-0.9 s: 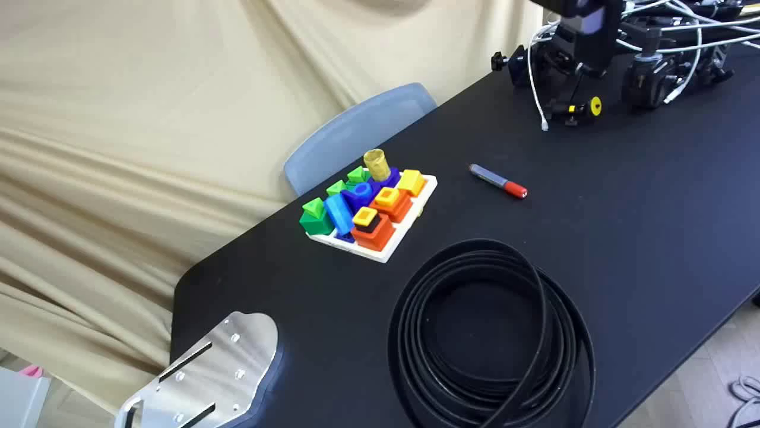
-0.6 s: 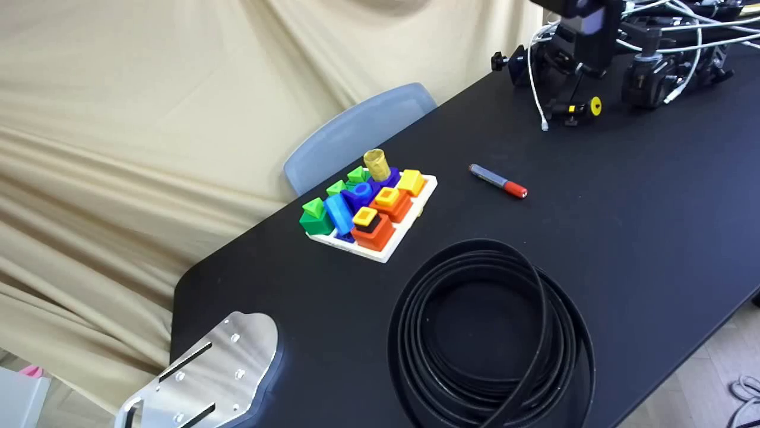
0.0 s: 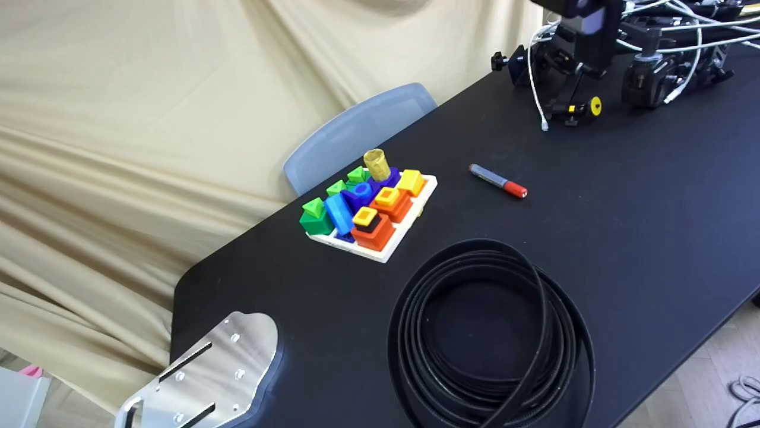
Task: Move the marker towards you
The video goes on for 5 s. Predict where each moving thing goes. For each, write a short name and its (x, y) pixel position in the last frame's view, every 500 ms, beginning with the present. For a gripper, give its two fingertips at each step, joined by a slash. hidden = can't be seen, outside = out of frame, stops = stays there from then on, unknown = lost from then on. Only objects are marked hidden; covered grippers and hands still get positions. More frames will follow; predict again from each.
grey marker with red cap: (499, 181) (499, 181) (499, 181) (499, 181) (499, 181) (499, 181) (499, 181) (498, 182) (499, 183) (504, 178) (517, 177)
black robot gripper: (566, 63)/(596, 74) (555, 33)/(582, 27) (551, 62)/(590, 43) (547, 81)/(592, 58) (542, 101)/(593, 74) (510, 135)/(557, 109) (474, 171)/(514, 147) (472, 181)/(496, 166) (479, 179)/(492, 171) (485, 174)/(496, 167) (498, 173)/(510, 166)

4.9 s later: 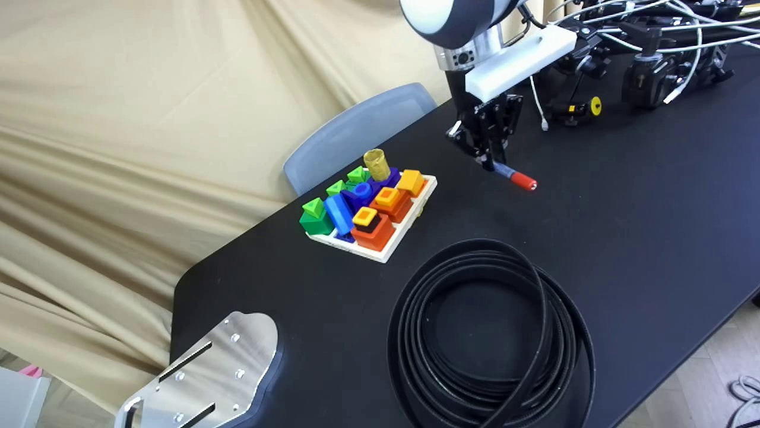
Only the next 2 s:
grey marker with red cap: (508, 172) (542, 191) (576, 210) stops
black robot gripper: (489, 169)/(501, 162) (522, 185)/(535, 178) (555, 202)/(569, 194) (545, 200)/(587, 187) (537, 199)/(602, 181)

